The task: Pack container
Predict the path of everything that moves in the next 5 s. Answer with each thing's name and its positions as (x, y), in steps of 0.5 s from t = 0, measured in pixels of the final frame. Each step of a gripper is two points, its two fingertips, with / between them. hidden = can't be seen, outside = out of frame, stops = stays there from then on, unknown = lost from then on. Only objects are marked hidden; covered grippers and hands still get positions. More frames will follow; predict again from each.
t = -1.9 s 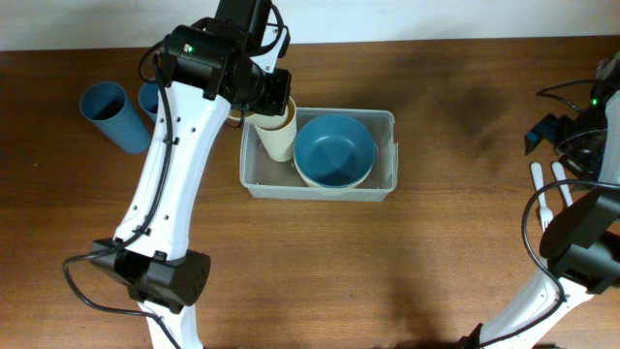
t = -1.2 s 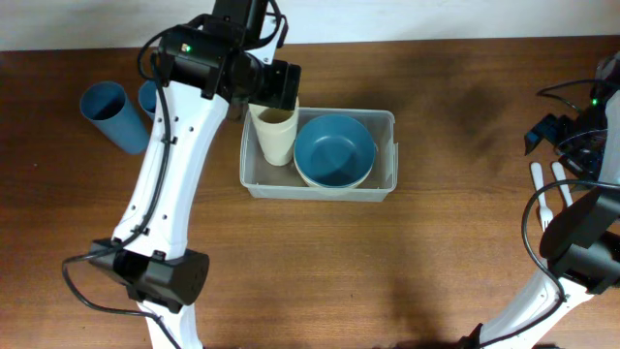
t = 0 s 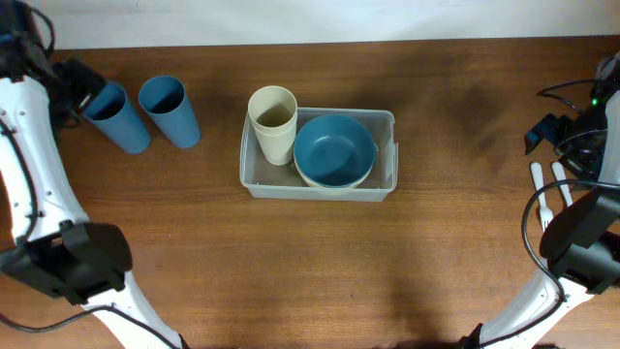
blue cup: (114, 117) (114, 117) (114, 117) (114, 117) (114, 117) (114, 118) (114, 121) (114, 125) (107, 125) (95, 115) (66, 84)
robot's left gripper: (64, 135)/(99, 93) (68, 148)/(95, 106) (79, 154)/(106, 114) (81, 155)/(107, 115) (83, 157)/(109, 118) (90, 163)/(116, 126) (92, 163)/(116, 129) (101, 151)/(108, 141) (104, 148)/(104, 146) (84, 135)/(85, 133) (47, 97)/(49, 95)

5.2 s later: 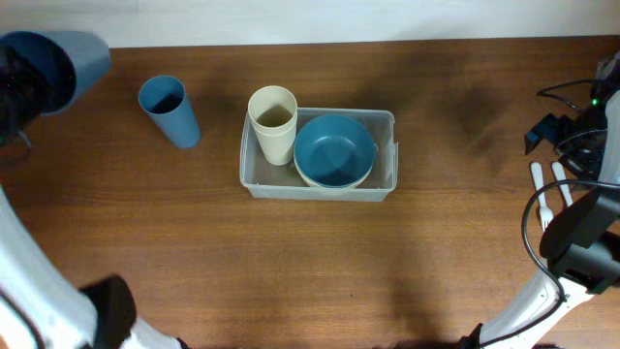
blue cup: (54, 71) (193, 102) (258, 133) (263, 142) (259, 146) (261, 146) (264, 146) (268, 152) (272, 159) stops
robot's left gripper: (41, 87)/(42, 85) (187, 109)/(189, 109) (245, 143)/(247, 143) (236, 147)/(238, 147) (238, 150)/(240, 150) (240, 149)/(242, 149) (244, 147)/(245, 147) (242, 146)/(247, 146) (233, 149)/(246, 148) (160, 126)/(212, 117) (96, 127)/(144, 98)

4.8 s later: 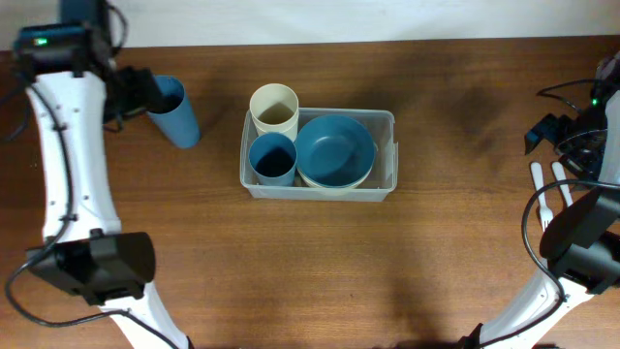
blue cup: (170, 111) (170, 111) (170, 111) (170, 111) (171, 111) (171, 112) (171, 112) (171, 115) (172, 118) (157, 88) (155, 48)
robot's left gripper: (101, 130)/(152, 106) (114, 124)/(159, 97) (125, 129)/(166, 101) (133, 139)/(170, 109) (136, 145)/(173, 115) (136, 147)/(173, 117) (137, 147)/(173, 118) (145, 140)/(166, 122) (156, 130)/(156, 130) (137, 99)/(137, 99) (133, 62)/(133, 62)

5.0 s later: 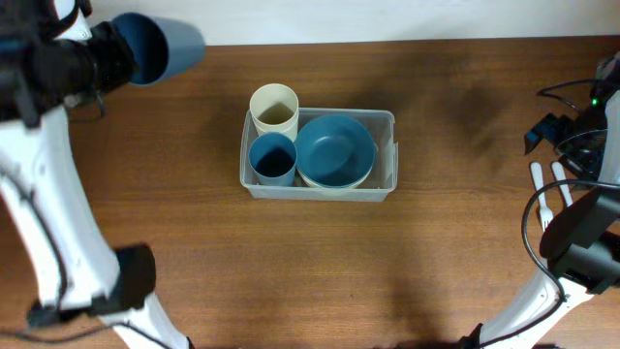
blue cup: (155, 48) (213, 116) (251, 152) (252, 142) (272, 150) stops
robot's left gripper: (133, 62)/(133, 62) (180, 125)/(180, 125) (220, 158)/(220, 158) (226, 148)/(226, 148) (209, 142)/(241, 138) (200, 124)/(241, 119) (132, 138)/(201, 130) (101, 153)/(172, 136) (113, 150)/(177, 133) stops
robot's right gripper: (528, 155)/(568, 188) (528, 154)/(568, 188) (528, 155)/(568, 188) (528, 155)/(568, 188) (528, 155)/(568, 188) (528, 155)/(568, 188) (528, 155)/(568, 188) (528, 155)/(568, 188) (528, 155)/(568, 188) (528, 154)/(569, 186) (549, 155)/(599, 178)

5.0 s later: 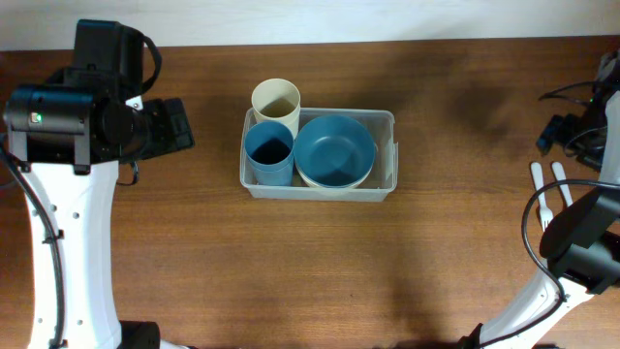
robot's right gripper: (549, 155)/(599, 178) (527, 163)/(576, 176) (528, 179)/(575, 185) (514, 194)/(559, 197) (512, 194)/(555, 197) (513, 192)/(556, 195) (512, 192)/(556, 194) (509, 191)/(551, 194) (509, 191)/(550, 194) (524, 190)/(537, 191) (531, 192)/(532, 192)

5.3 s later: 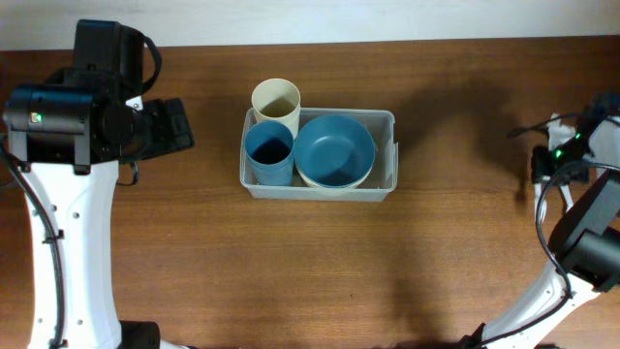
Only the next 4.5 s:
white plastic fork: (539, 189) (488, 175) (438, 160) (387, 145) (384, 153) (366, 163) stops
robot's right gripper: (534, 180)/(535, 180) (486, 111)/(486, 111) (388, 113)/(388, 113) (381, 131)/(382, 131) (380, 142)/(380, 142) (374, 138)/(391, 140) (431, 112)/(476, 125) (533, 125)/(581, 139) (533, 169)/(578, 168) (546, 183)/(590, 174)

